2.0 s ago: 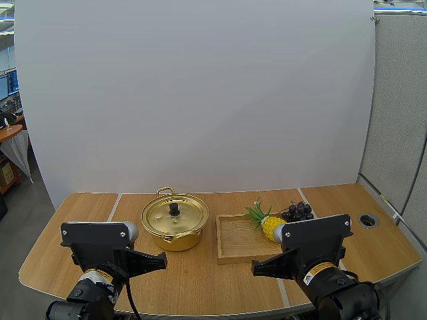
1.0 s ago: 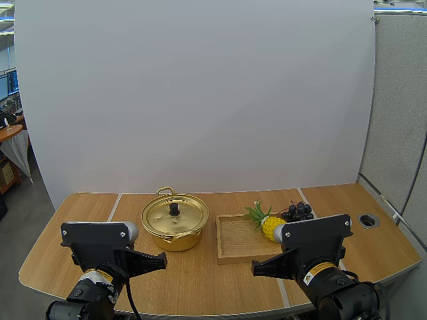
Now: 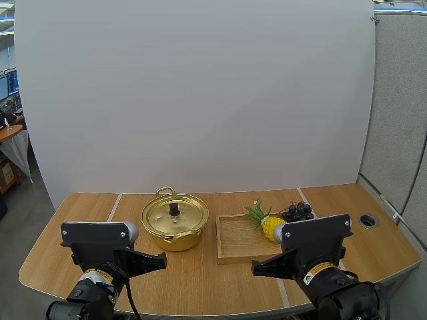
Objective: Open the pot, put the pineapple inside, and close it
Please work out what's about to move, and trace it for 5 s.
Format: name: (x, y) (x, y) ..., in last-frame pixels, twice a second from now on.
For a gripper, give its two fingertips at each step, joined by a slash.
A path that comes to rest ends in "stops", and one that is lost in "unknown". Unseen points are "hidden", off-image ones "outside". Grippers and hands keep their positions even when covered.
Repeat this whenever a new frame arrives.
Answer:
left gripper: (127, 243)/(130, 243) (108, 203)/(111, 203) (84, 147)/(88, 146) (87, 131)/(90, 130) (117, 151)/(120, 151) (127, 164)/(130, 164) (142, 179)/(147, 180) (158, 194)/(164, 197) (167, 203)/(177, 208) (167, 207)/(178, 212) (169, 210)/(178, 213)
right gripper: (287, 245)/(290, 245) (296, 213)/(300, 213) (313, 164)/(317, 164) (315, 156)/(319, 156) (291, 177)/(295, 177) (286, 183)/(292, 183) (281, 189)/(300, 189) (276, 195)/(308, 194) (274, 199)/(313, 197) stops

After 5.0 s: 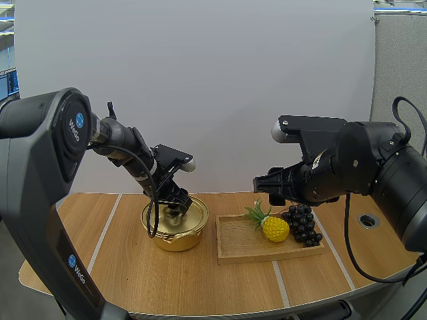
gold pot lid: (175, 214) (173, 215) (169, 138) (161, 50) (158, 21) stops
left gripper: (169, 210)/(178, 213) (170, 210)/(177, 213) (165, 133)/(173, 136) (156, 47)/(165, 47) (151, 17)/(161, 16) stops
right gripper: (274, 199)/(313, 197) (274, 199)/(313, 197) (274, 199)/(313, 197) (275, 199)/(314, 196) (278, 200)/(314, 191) (272, 195)/(301, 184) (268, 204)/(294, 193) (267, 223)/(291, 212) (266, 232)/(290, 220) (265, 238)/(288, 226) (265, 241)/(283, 227)

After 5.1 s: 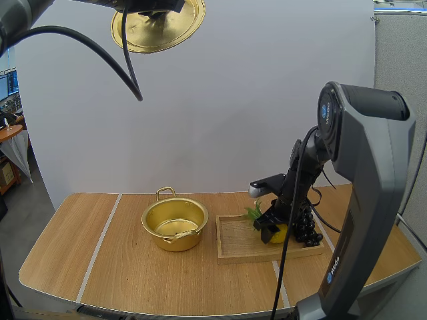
toy pineapple: (270, 226) (245, 189) (195, 182) (175, 194) (175, 209) (178, 220) (177, 224) stops
right gripper: (265, 241)/(282, 227) (240, 206)/(258, 193) (191, 200)/(209, 188) (170, 211)/(189, 199) (171, 225)/(189, 213) (174, 233)/(191, 221) (172, 233)/(194, 220) (175, 215)/(197, 203) (178, 170)/(196, 161) (216, 190)/(243, 183) (258, 219)/(298, 206)

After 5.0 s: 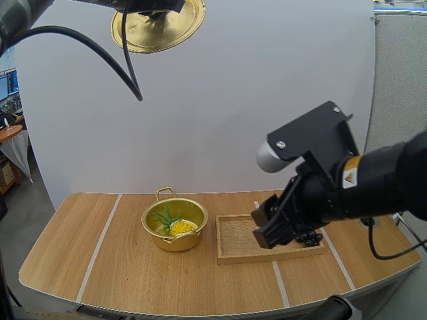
gold pot lid: (158, 19) (158, 19) (158, 19) (158, 19) (168, 30) (173, 68) (176, 117) (178, 173) (177, 187) (176, 201) (175, 212)
left gripper: (151, 16)/(161, 15) (151, 16)/(161, 15) (151, 16)/(161, 15) (151, 16)/(161, 15) (161, 27)/(171, 26) (167, 63)/(176, 65) (172, 112)/(180, 115) (175, 168)/(183, 171) (173, 182)/(181, 185) (172, 197)/(180, 199) (171, 208)/(179, 211)
right gripper: (258, 219)/(298, 206) (289, 203)/(328, 193) stops

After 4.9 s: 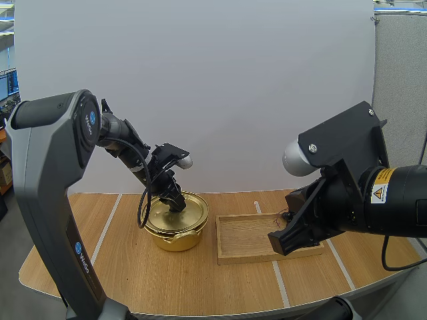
left gripper: (171, 208)/(179, 211) (168, 207)/(182, 213) (165, 206)/(185, 216) (162, 176)/(184, 181) (148, 134)/(182, 133) (122, 121)/(172, 120) (92, 132)/(155, 133) (75, 190)/(122, 193) (86, 166)/(114, 168) (94, 159)/(104, 159) (104, 193)/(108, 193)
right gripper: (291, 203)/(330, 193) (291, 203)/(330, 193) (291, 203)/(330, 193) (291, 203)/(330, 193) (291, 203)/(330, 193) (292, 202)/(331, 192) (293, 202)/(332, 192) (293, 199)/(322, 189) (304, 160)/(324, 156) (314, 144)/(321, 144) (304, 189)/(307, 189)

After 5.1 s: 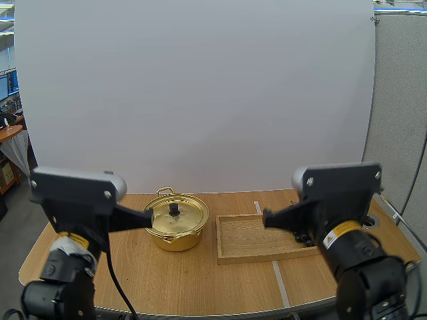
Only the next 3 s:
left gripper: (106, 201)/(110, 201) (124, 238)/(127, 238) stops
right gripper: (301, 201)/(304, 201) (292, 243)/(294, 243) (291, 244)/(294, 244) (289, 244)/(292, 244) (287, 245)/(289, 245) stops

